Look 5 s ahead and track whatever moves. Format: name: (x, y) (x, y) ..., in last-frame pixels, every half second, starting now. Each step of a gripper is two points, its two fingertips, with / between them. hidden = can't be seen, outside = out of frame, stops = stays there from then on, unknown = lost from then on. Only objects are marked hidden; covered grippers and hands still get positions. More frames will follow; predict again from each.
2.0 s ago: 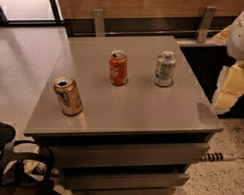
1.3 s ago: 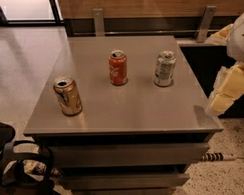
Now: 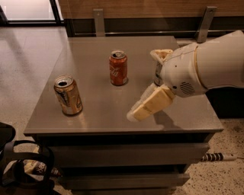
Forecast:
robot gripper: (130, 117)/(151, 53) (124, 120)/(146, 56) (113, 124)/(136, 60) (101, 125)/(122, 64) (89, 126)/(108, 71) (81, 122)/(100, 73) (73, 119)/(92, 71) (67, 119)/(88, 70) (60, 122)/(83, 71) (59, 114)/(75, 77) (57, 105)/(67, 83)

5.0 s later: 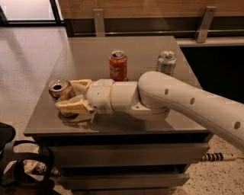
gold soda can: (64, 97) (63, 99) (66, 94) (71, 89) (76, 89) (81, 89) (84, 90) (87, 95) (87, 99) (85, 102) (84, 103)
robot gripper: (57, 105)/(67, 83) (55, 106)/(66, 84) (59, 102)/(68, 79) (64, 97)/(72, 75) (68, 97)/(75, 75) (72, 97)/(78, 76) (75, 99)/(80, 78) (77, 105)/(82, 84) (77, 109)/(82, 89) (77, 112)/(81, 92) (76, 113)/(81, 94)

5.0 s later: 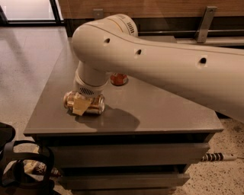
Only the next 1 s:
gold soda can: (84, 103) (86, 100) (88, 98)
robot gripper: (76, 113)/(81, 94) (77, 114)/(82, 89) (75, 120)/(84, 81)

